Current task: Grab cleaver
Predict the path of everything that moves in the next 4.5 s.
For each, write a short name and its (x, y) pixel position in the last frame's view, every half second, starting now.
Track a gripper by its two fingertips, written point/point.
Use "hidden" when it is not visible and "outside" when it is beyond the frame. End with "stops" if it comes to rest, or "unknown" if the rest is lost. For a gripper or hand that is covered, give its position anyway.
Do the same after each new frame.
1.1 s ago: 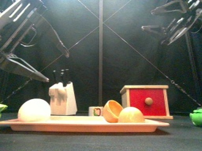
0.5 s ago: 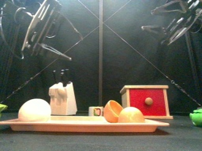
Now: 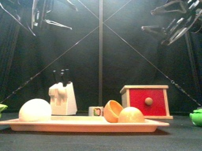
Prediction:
robot's left gripper: (71, 31)/(77, 11) (54, 41)/(64, 30) (44, 47)/(57, 42) (44, 60)/(57, 57) (44, 68)/(58, 67) (44, 72)/(57, 72) (45, 72)/(57, 72) (47, 75)/(59, 76) (51, 74)/(57, 74) (52, 73)/(58, 73)
robot's right gripper: (159, 7)/(146, 26) (160, 7)/(146, 26) (159, 8)/(146, 27) (158, 9)/(146, 28) (158, 10)/(146, 28) stops

